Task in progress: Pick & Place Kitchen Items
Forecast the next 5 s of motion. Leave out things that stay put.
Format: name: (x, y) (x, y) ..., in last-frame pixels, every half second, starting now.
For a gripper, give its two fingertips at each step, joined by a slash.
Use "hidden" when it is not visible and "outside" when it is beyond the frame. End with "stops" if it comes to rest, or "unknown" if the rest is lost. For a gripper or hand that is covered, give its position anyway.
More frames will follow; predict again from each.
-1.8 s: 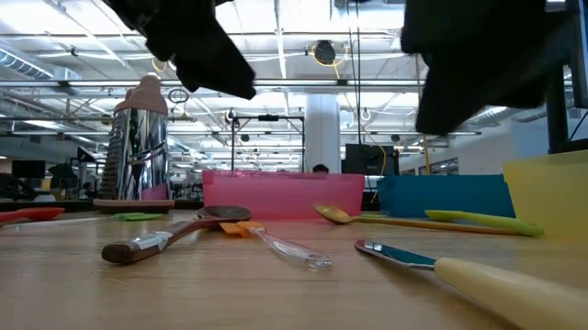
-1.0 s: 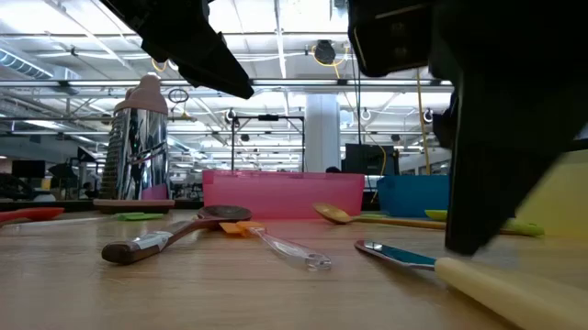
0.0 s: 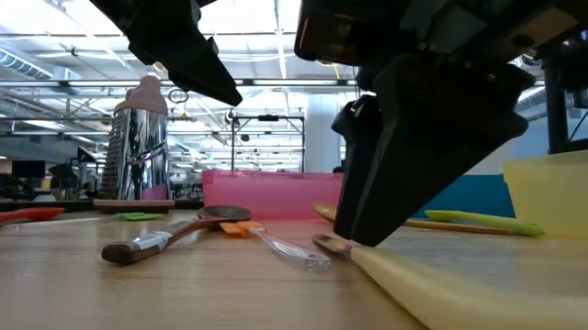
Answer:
metal spreader with wooden handle: (430, 288) (452, 271) (474, 254) (485, 248) (489, 248) (492, 248) (502, 245) (512, 241) (511, 238) (469, 217) (426, 195)
robot's right gripper: (395, 283)/(375, 267) (428, 249)/(407, 238) (425, 169)/(419, 174) (487, 250)/(484, 245) (400, 190)/(412, 200) (421, 264)/(424, 261) (476, 249)/(471, 245) (491, 222)/(496, 222) (508, 263)/(508, 256) (503, 256)/(503, 255) (426, 190)/(427, 191)

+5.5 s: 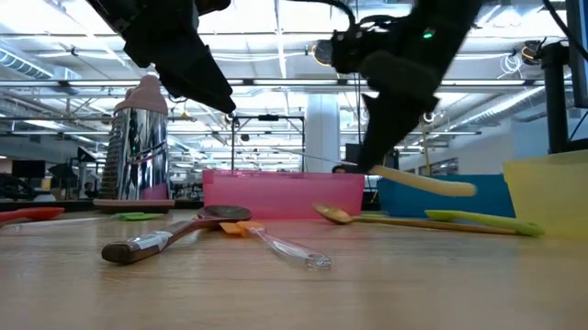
metal spreader with wooden handle: (384, 173) (314, 142) (279, 140) (289, 165) (295, 179) (298, 194) (294, 204) stops
robot's left gripper: (236, 109)/(232, 95) (236, 109)/(235, 92) (238, 111)/(239, 93) (241, 111)/(244, 96) (241, 111)/(244, 96) (241, 111)/(244, 96) (241, 111)/(244, 96) (241, 111)/(244, 96) (241, 111)/(245, 96) (240, 112)/(245, 96) (229, 123)/(235, 107)
robot's right gripper: (364, 175)/(365, 174) (301, 143)/(302, 141) (276, 137)/(277, 136) (286, 163)/(288, 162) (297, 177)/(298, 175) (312, 190)/(314, 189) (308, 194)/(312, 192) (300, 191)/(308, 188) (277, 169)/(285, 168) (277, 114)/(281, 115) (319, 76)/(317, 83)

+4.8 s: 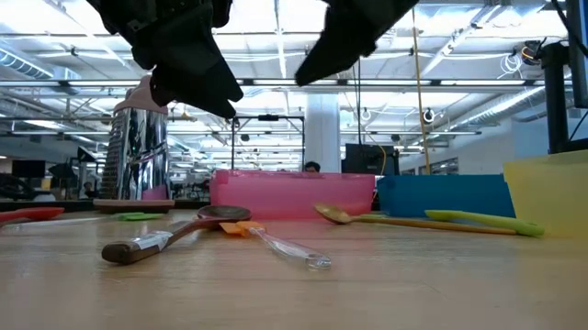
red silicone spatula: (20, 215) (20, 215) (20, 215) (20, 215) (20, 215) (20, 215) (24, 215) (38, 214) (62, 204) (142, 151) (255, 72)
robot's left gripper: (236, 116)/(242, 99) (207, 142)/(214, 130) (196, 150)/(210, 136) (130, 178)/(148, 171) (16, 176)/(42, 184) outside/(10, 202) outside/(12, 224) (36, 222)/(40, 223) (63, 213)/(67, 214) (163, 156)/(166, 155) (290, 36)/(292, 33)
robot's right gripper: (301, 80)/(301, 84) (334, 94)/(330, 100) (336, 127)/(331, 131) (344, 122)/(338, 126) (345, 123)/(339, 127) (345, 123)/(339, 127) (345, 123)/(339, 127) (345, 123)/(339, 127) (345, 123)/(339, 127) (344, 120)/(338, 124) (333, 87)/(330, 99)

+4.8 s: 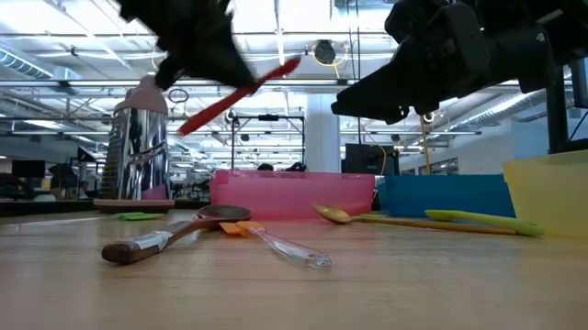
red silicone spatula: (239, 95) (278, 37) (293, 5) (295, 6) (296, 9) (296, 14) (306, 18) (315, 21) (308, 16) (310, 10) (312, 12)
robot's left gripper: (260, 84)/(262, 83) (301, 13)/(303, 10) outside outside outside outside outside outside outside outside outside
robot's right gripper: (338, 105)/(334, 113) (336, 31)/(327, 53) (317, 0)/(311, 23) outside outside/(297, 4) (297, 3)/(296, 7) (304, 4)/(304, 8) (315, 2)/(315, 6) (312, 10)/(312, 14) outside outside

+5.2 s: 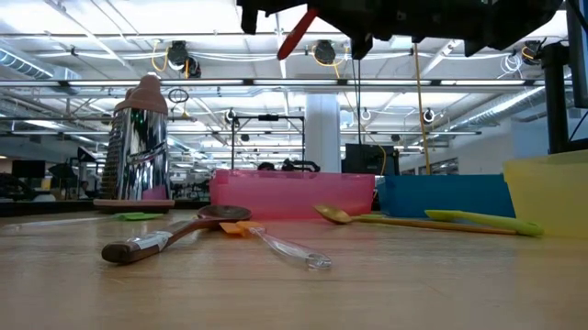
red silicone spatula: (311, 14) (359, 54) (405, 103) (435, 157) (439, 183) hidden hidden hidden hidden hidden hidden
robot's left gripper: outside (313, 36)/(322, 27) (313, 39)/(321, 29) (312, 39)/(321, 29) (312, 41)/(320, 31) (311, 46)/(319, 36) (310, 50)/(318, 40) (306, 60)/(314, 51) stops
robot's right gripper: outside/(310, 3) (337, 60)/(337, 62) (409, 117)/(411, 116) (460, 178)/(462, 176) (461, 197)/(463, 195) (456, 197)/(459, 193) (433, 171)/(439, 168) (403, 95)/(405, 102) (388, 54)/(389, 61) (414, 126)/(418, 132) (456, 182)/(470, 186)

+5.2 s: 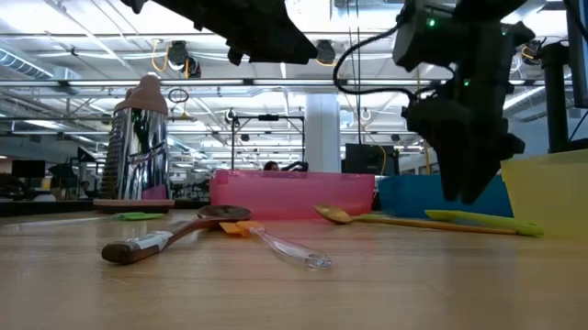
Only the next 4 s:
lime green silicone spatula: (485, 220) (494, 219) (500, 219) (471, 183) (445, 153) (453, 165) (461, 178) hidden hidden
yellow plastic bin: (549, 196) (555, 196) (562, 196) (558, 196) (548, 196) (546, 195) stops
robot's right gripper: (453, 201)/(470, 203) (462, 228)/(479, 227) (471, 230)/(474, 230) (425, 186)/(427, 187) (403, 116)/(404, 117) (434, 142)/(436, 141) (464, 186)/(466, 184) (451, 186)/(455, 184) (410, 162)/(418, 160)

